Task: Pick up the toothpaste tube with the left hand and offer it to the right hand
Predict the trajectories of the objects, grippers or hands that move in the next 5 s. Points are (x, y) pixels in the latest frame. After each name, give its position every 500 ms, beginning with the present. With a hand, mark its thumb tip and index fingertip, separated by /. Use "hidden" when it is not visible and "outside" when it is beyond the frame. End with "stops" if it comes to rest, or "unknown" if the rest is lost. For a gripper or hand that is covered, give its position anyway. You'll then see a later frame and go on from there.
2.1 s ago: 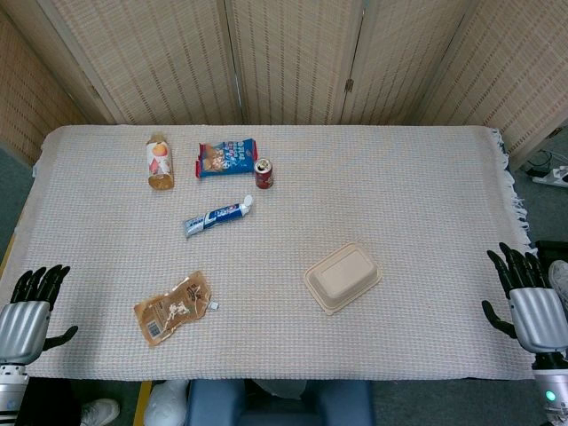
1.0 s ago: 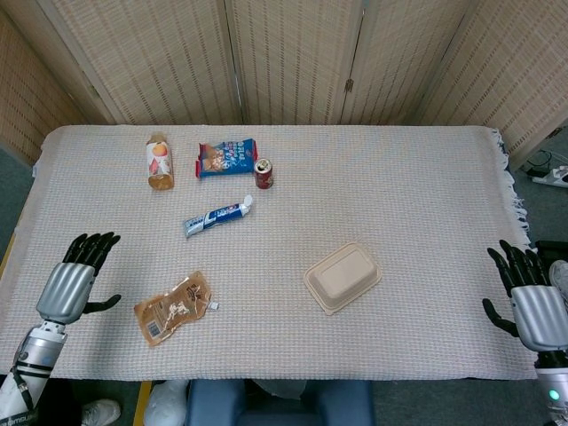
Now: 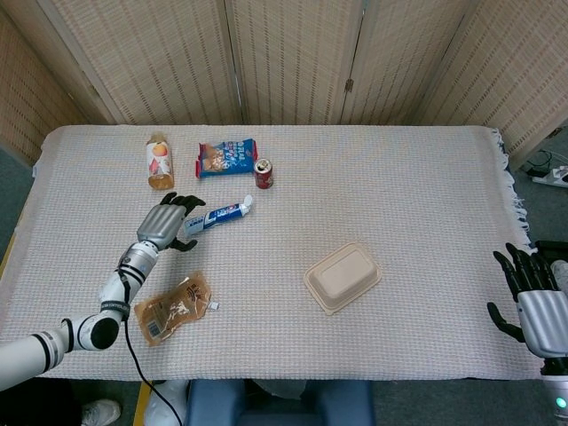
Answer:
blue and white toothpaste tube: (217, 217) (217, 217) (217, 217) (228, 230) (230, 233) (230, 233) (227, 235) (221, 240) (214, 240) (210, 244) (226, 257)
left robot hand: (196, 241)/(205, 204) (205, 232)/(213, 203) (209, 235)/(215, 211) (222, 240)/(230, 222) (225, 241)/(236, 219) (226, 245)/(236, 222) (225, 245)/(231, 230) (223, 245)/(226, 236) (218, 245)/(218, 236) (217, 250)/(216, 240) (234, 263)/(235, 252)
right robot hand: (489, 304)/(494, 252) (491, 304)/(496, 252) (493, 304)/(498, 252) (493, 304)/(498, 252) (493, 304)/(498, 253) (494, 305)/(499, 254) (494, 305)/(499, 254) (492, 304)/(497, 253) (478, 303)/(480, 252) (428, 302)/(416, 256) (353, 304)/(328, 269)

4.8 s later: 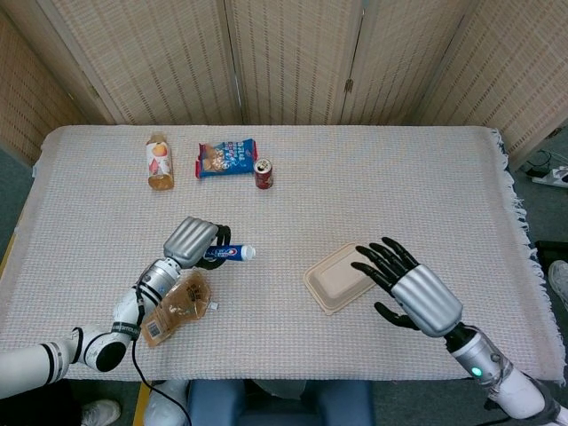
blue and white toothpaste tube: (216, 252) (240, 264) (248, 270) (248, 271) (251, 272) (256, 273) (265, 280) (270, 280) (272, 280) (271, 278) (241, 269)
left robot hand: (225, 258)/(225, 248) (248, 271)/(250, 258) (257, 276)/(260, 264) (256, 277)/(257, 264) (258, 279)/(260, 265) (264, 280)/(264, 266) (278, 286)/(277, 269) (282, 285)/(280, 268) (281, 286)/(282, 268) (281, 283)/(280, 266) (250, 273)/(248, 259)
right robot hand: (375, 304)/(351, 264) (319, 304)/(294, 278) (301, 300)/(278, 274) (308, 296)/(287, 272) (315, 295)/(296, 271) (309, 298)/(282, 251) (274, 323)/(257, 245) (256, 318)/(240, 241) (252, 313)/(238, 236) (255, 313)/(240, 235) (287, 306)/(276, 227)

